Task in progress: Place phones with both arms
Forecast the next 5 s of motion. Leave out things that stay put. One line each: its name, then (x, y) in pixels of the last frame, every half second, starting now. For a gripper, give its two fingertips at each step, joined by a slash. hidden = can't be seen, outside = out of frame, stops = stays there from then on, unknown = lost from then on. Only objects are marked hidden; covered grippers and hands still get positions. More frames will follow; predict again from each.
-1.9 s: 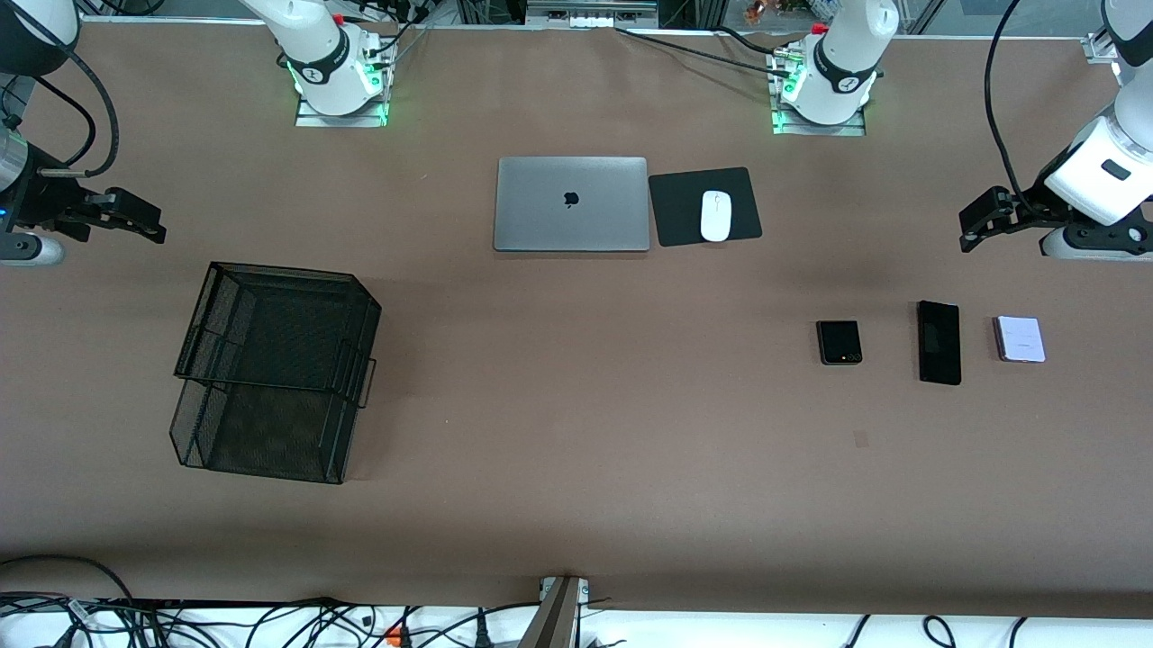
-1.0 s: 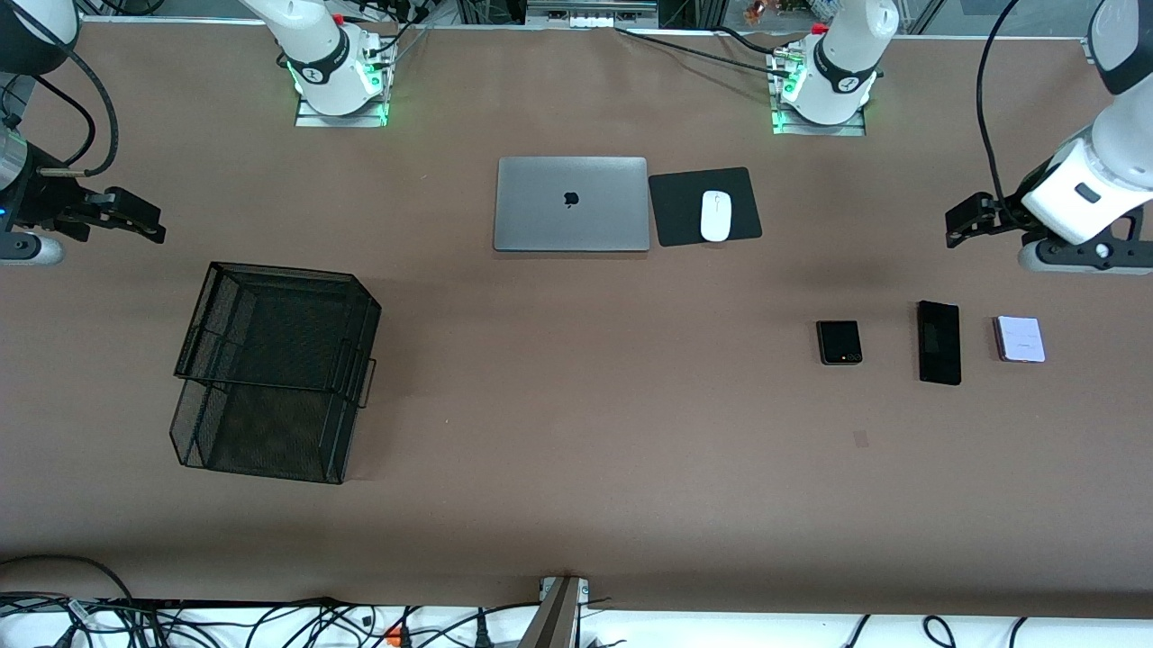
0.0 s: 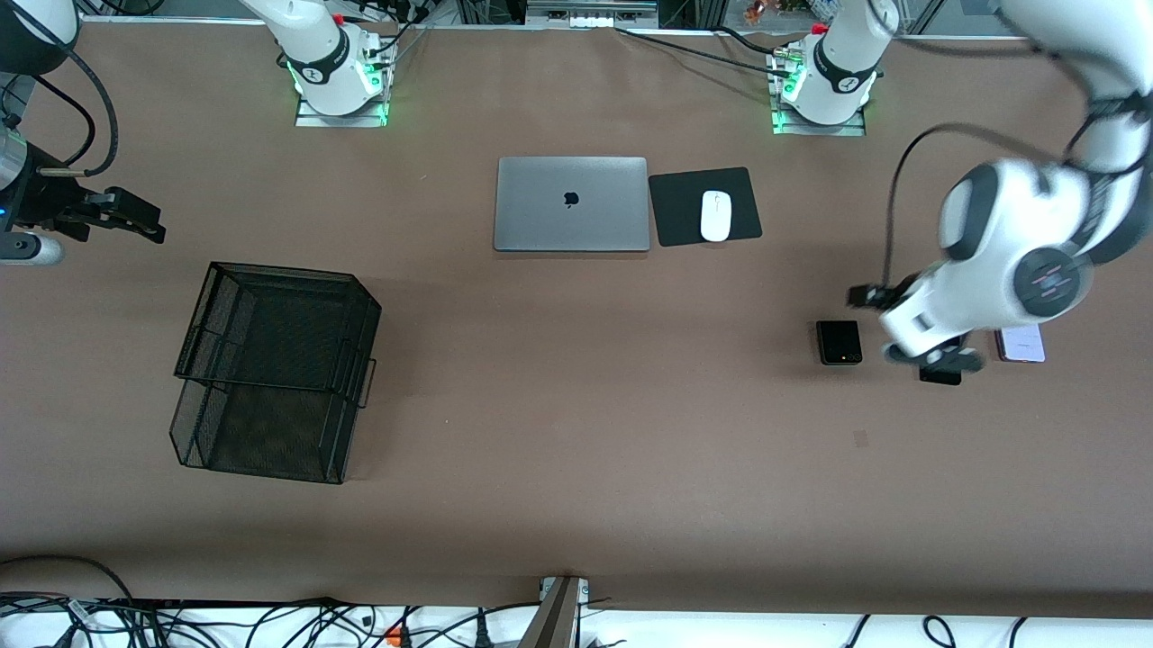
small square black phone: (839, 342) (839, 342) (839, 342) (839, 342) (839, 342) (833, 342) (836, 340) hidden hidden (578, 299) (578, 299)
robot's left gripper: (856, 301)/(911, 308) (809, 347)/(858, 353) (828, 342)/(875, 347) (825, 343)/(871, 346) (808, 340)/(853, 341) (809, 338)/(853, 338) (814, 337)/(852, 338) (698, 324)/(738, 334) (564, 289)/(602, 291) (594, 309)/(644, 306) (769, 322)/(833, 319)
robot's right gripper: (90, 235)/(159, 237) (90, 235)/(159, 237) (90, 235)/(159, 237) (90, 235)/(159, 237) (91, 235)/(159, 237) (91, 235)/(160, 237) (91, 235)/(160, 237) (91, 236)/(160, 238) (93, 236)/(162, 238) (102, 240)/(172, 240) (264, 256)/(330, 258)

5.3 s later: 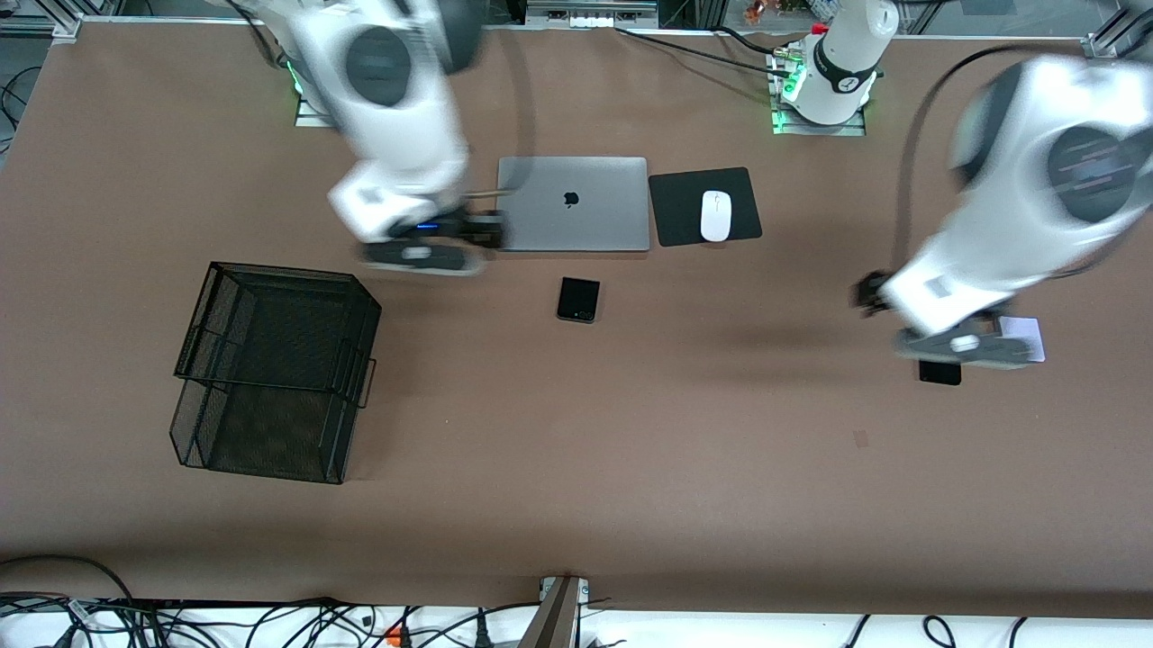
small square black phone: (578, 299) (578, 299) (578, 299) (578, 299) hidden hidden hidden (224, 316) (233, 329) stops
robot's left gripper: (879, 307)/(951, 315) (976, 265)/(1049, 267) (964, 262)/(1036, 265) (960, 260)/(1032, 263) (953, 257)/(1025, 261) (943, 249)/(1014, 254) (934, 269)/(994, 270) (908, 340)/(957, 339) (930, 343)/(982, 347) (915, 343)/(962, 347) (917, 342)/(957, 345)
robot's right gripper: (427, 250)/(488, 257) (572, 259)/(625, 268) (564, 294)/(610, 302) (553, 297)/(597, 305) (556, 303)/(592, 310) (487, 295)/(531, 305) (306, 303)/(358, 304) (189, 323)/(237, 320) (212, 329)/(256, 329) (188, 339)/(245, 337) (184, 323)/(246, 323)

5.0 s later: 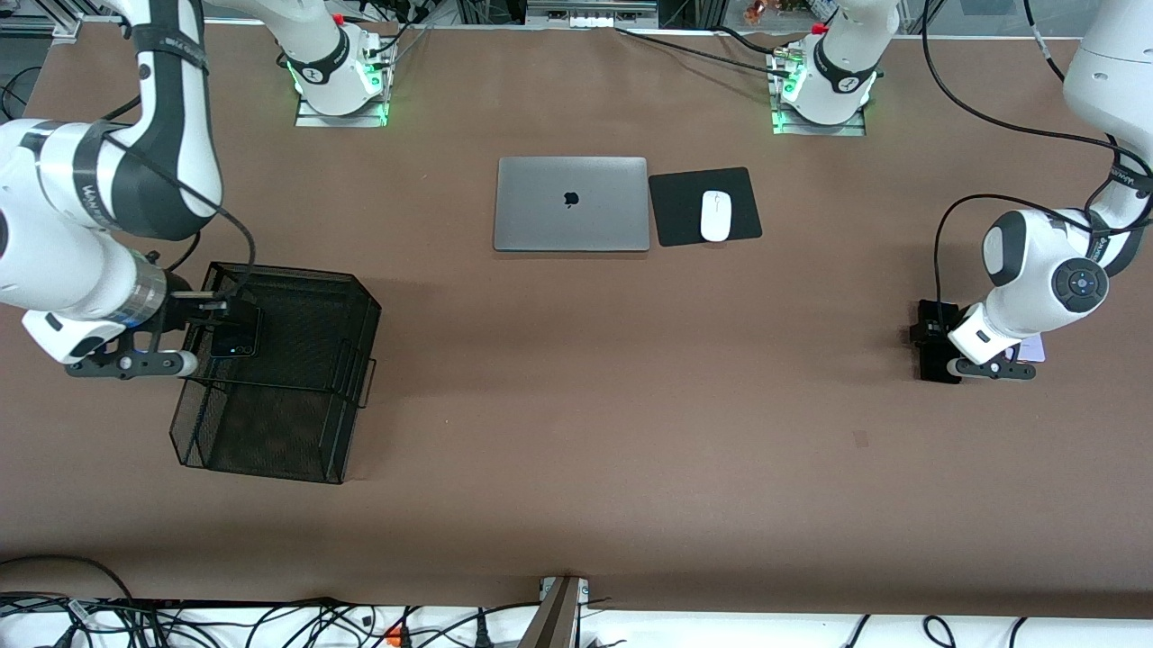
long black smartphone: (939, 342) (828, 334) (718, 325) (608, 317) (576, 308) (575, 308) (575, 308) (575, 308) (575, 308) (573, 308) (562, 308)
lavender folded phone: (1020, 338) (1020, 338) (1020, 338) (1020, 338) (1020, 338) (1020, 338) (1020, 338) (1020, 338) (1020, 338) (1010, 336) (983, 337)
robot's left gripper: (917, 342)/(957, 345) (902, 336)/(940, 342) (786, 330)/(823, 344) (591, 322)/(629, 329) (566, 304)/(613, 305) (766, 367)/(818, 355) (951, 370)/(999, 356) (1001, 357)/(1046, 358) (998, 345)/(1040, 349) (992, 347)/(1027, 348) (977, 343)/(1013, 348)
robot's right gripper: (184, 323)/(246, 323) (203, 322)/(265, 322) (206, 322)/(269, 322) (220, 323)/(282, 321) (223, 324)/(285, 322) (275, 319)/(336, 320) (493, 296)/(548, 307) (563, 289)/(612, 301) (554, 300)/(599, 311) (549, 302)/(592, 312) (552, 296)/(590, 305)

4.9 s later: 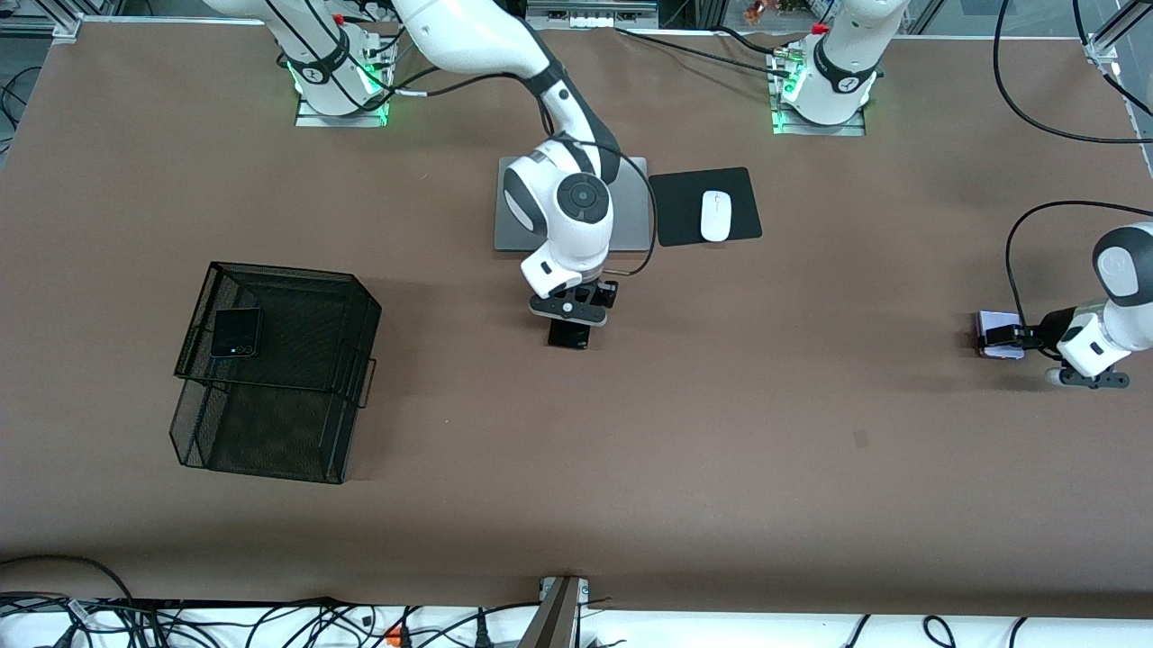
long black smartphone: (573, 308) (536, 310) (362, 303) (289, 318) (299, 326) stops
lavender folded phone: (1000, 335) (941, 342) (690, 349) (562, 313) stops
robot's left gripper: (981, 342)/(1016, 345) (918, 346)/(954, 359) (669, 356)/(707, 364) (546, 309)/(593, 312) (736, 370)/(791, 370) (923, 324)/(996, 332) (988, 261)/(1066, 261) (979, 261)/(1056, 262) (947, 254)/(1023, 260) (948, 248)/(1024, 253) (935, 246)/(1011, 253)
robot's right gripper: (555, 303)/(591, 311) (515, 294)/(558, 302) (340, 307)/(389, 310) (266, 313)/(311, 312) (274, 319)/(321, 319) (265, 328)/(321, 327) (332, 303)/(392, 309) (506, 277)/(560, 291) (542, 292)/(590, 306) (534, 308)/(579, 321) (538, 312)/(582, 324)

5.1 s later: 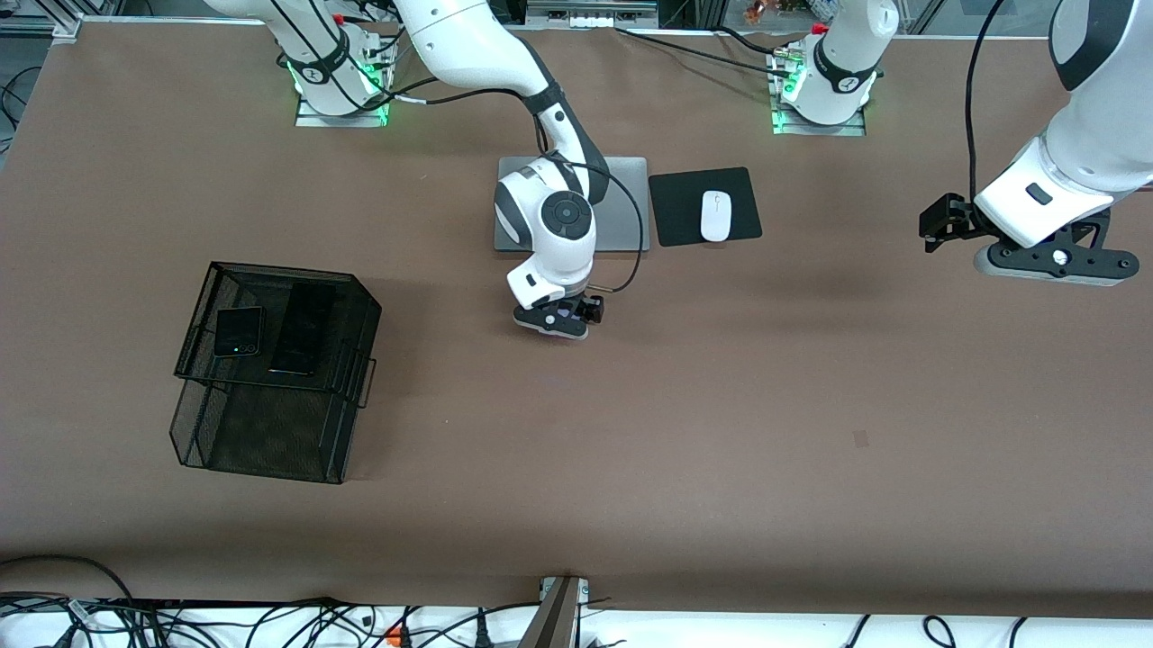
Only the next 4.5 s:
lavender folded phone: (562, 313) (523, 319) (429, 334) (276, 390) (234, 422) (268, 427) stops
robot's left gripper: (930, 245)/(1006, 252) (934, 257)/(1010, 265) (937, 264)/(1013, 270) (939, 264)/(1015, 271) (939, 264)/(1015, 271) (939, 264)/(1015, 271) (939, 264)/(1016, 271) (947, 265)/(1024, 271) (954, 266)/(1030, 271) (969, 265)/(1046, 269)
robot's right gripper: (538, 313)/(581, 324) (535, 309)/(575, 318) (399, 327)/(449, 334) (222, 390)/(275, 390) (213, 430)/(263, 427) (242, 428)/(293, 426) (204, 396)/(262, 393) (164, 327)/(231, 323) (127, 246)/(196, 247) (61, 230)/(135, 231)

